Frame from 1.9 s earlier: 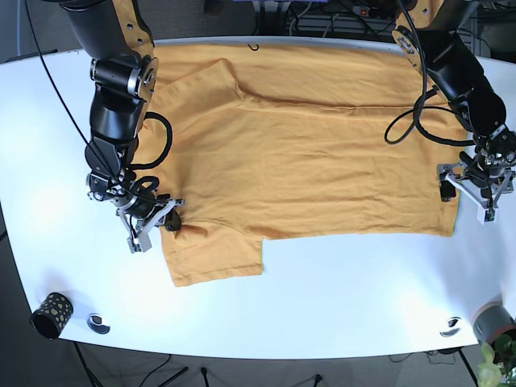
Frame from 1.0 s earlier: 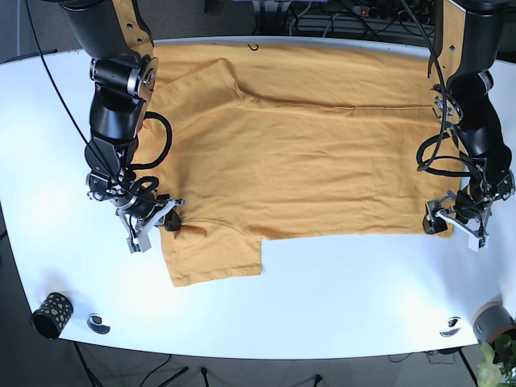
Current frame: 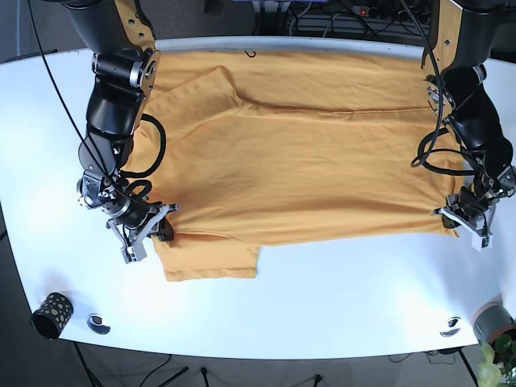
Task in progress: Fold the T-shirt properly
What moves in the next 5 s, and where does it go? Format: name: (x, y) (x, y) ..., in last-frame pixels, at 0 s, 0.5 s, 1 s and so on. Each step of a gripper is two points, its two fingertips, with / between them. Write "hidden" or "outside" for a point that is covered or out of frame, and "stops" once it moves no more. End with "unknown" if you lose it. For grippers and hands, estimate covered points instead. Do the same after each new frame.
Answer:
orange T-shirt: (289, 153) (287, 149) (286, 128) (287, 113) (287, 110) (287, 110) (287, 110) (289, 109) stops
robot's left gripper: (449, 225)/(448, 225) (458, 222)/(458, 222) (463, 186)/(463, 186) (467, 153)/(466, 153) (474, 141)/(456, 139) (475, 147)/(447, 144) (463, 135)/(435, 131) (460, 132)/(433, 128) stops
robot's right gripper: (166, 236)/(165, 237) (150, 232)/(149, 232) (137, 191)/(136, 191) (144, 146)/(143, 147) (157, 121)/(132, 128) (157, 155)/(119, 164) (166, 179)/(132, 184) (185, 185)/(157, 190) (173, 183)/(171, 184) (145, 176)/(144, 177) (148, 127)/(147, 128)

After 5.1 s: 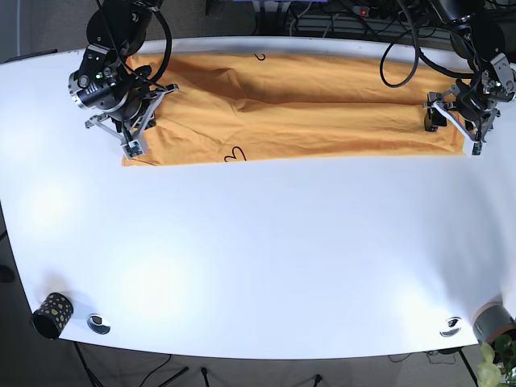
orange T-shirt: (290, 107) (290, 107) (292, 108) (294, 123) (294, 147) (293, 149) (293, 149) (293, 149) (293, 149) (293, 149) (278, 150)
robot's left gripper: (458, 134)/(431, 131) (456, 144)/(429, 142) (458, 138)/(432, 136) (455, 143)/(432, 143) (458, 178)/(434, 178) (505, 162)/(481, 165) (482, 146)/(461, 152) (474, 149)/(454, 156) (461, 159)/(446, 162) (455, 159)/(452, 160) (434, 175)/(430, 174)
robot's right gripper: (146, 123)/(144, 124) (168, 125)/(130, 133) (188, 102)/(152, 113) (203, 122)/(168, 133) (200, 153)/(165, 163) stops

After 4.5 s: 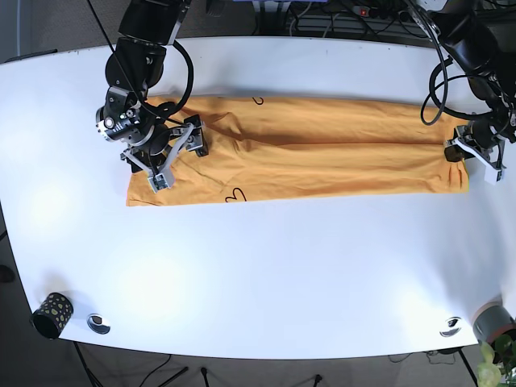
orange T-shirt: (293, 149) (278, 150) (263, 150) (250, 151) (249, 150) (249, 150) (249, 150) (249, 150) (249, 150) (245, 151) (234, 159)
robot's left gripper: (455, 159)/(452, 160) (434, 175)/(430, 174) (339, 173)/(336, 171) (310, 178)/(307, 176) (300, 179)/(276, 161) (326, 191)/(299, 174) (371, 173)/(344, 162) (379, 163)/(354, 153) (378, 168)/(353, 158) (366, 161)/(342, 152) (331, 161)/(309, 148)
robot's right gripper: (199, 154)/(164, 165) (201, 154)/(167, 164) (205, 154)/(171, 164) (205, 153)/(170, 163) (205, 153)/(170, 163) (185, 168)/(148, 178) (127, 185)/(93, 180) (147, 162)/(122, 155) (165, 157)/(140, 152) (164, 148)/(160, 147) (125, 164)/(123, 164)

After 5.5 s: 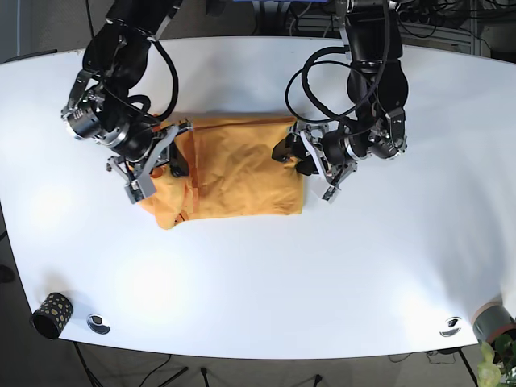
orange T-shirt: (223, 168) (234, 169) (239, 170) stops
robot's left gripper: (303, 166)/(281, 155) (303, 166)/(280, 155) (303, 166)/(280, 155) (303, 167)/(281, 156) (311, 167)/(288, 155) (341, 178)/(316, 163) (350, 169)/(326, 153) (356, 165)/(332, 150) stops
robot's right gripper: (179, 173)/(177, 174) (236, 187)/(233, 188) (262, 177)/(227, 194) (266, 169)/(225, 197) (221, 174)/(176, 195) (227, 174)/(185, 193) (227, 186)/(222, 188) (289, 178)/(269, 193) (272, 185)/(238, 207) (249, 172)/(222, 191) (256, 177)/(227, 198)

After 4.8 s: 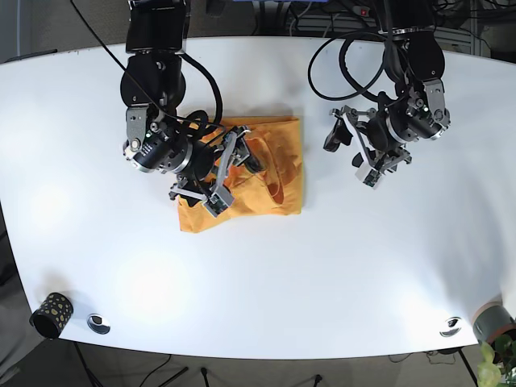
robot's left gripper: (356, 165)/(331, 151) (355, 160)/(331, 146) (355, 159)/(330, 145) (355, 159)/(331, 145) (355, 159)/(331, 145) (355, 158)/(331, 144) (354, 154)/(330, 141) stops
robot's right gripper: (255, 172)/(227, 192) (268, 172)/(241, 195) (269, 177)/(248, 194) (249, 194)/(242, 199) (266, 214)/(259, 219) (306, 217)/(295, 227) (273, 185)/(246, 206) (253, 172)/(229, 187) (251, 185)/(247, 187) (257, 205)/(254, 207) (273, 198)/(257, 210)

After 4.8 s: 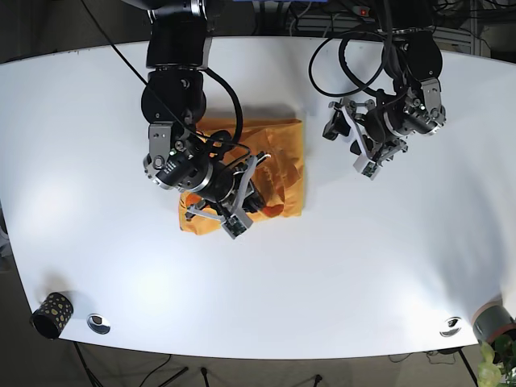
robot's left gripper: (354, 152)/(330, 139) (353, 150)/(330, 137) (353, 150)/(330, 137) (353, 149)/(330, 136) (353, 149)/(330, 136) (353, 149)/(330, 136) (353, 149)/(330, 136) (342, 149)/(319, 134) (374, 153)/(350, 141) (381, 154)/(357, 142) (379, 154)/(355, 142)
robot's right gripper: (257, 206)/(254, 208) (272, 194)/(252, 208) (274, 179)/(255, 192) (278, 187)/(260, 200) (271, 195)/(269, 196) (272, 222)/(270, 223) (286, 244)/(285, 245) (295, 239)/(267, 259) (266, 189)/(240, 209) (285, 134)/(263, 158) (275, 132)/(254, 155)

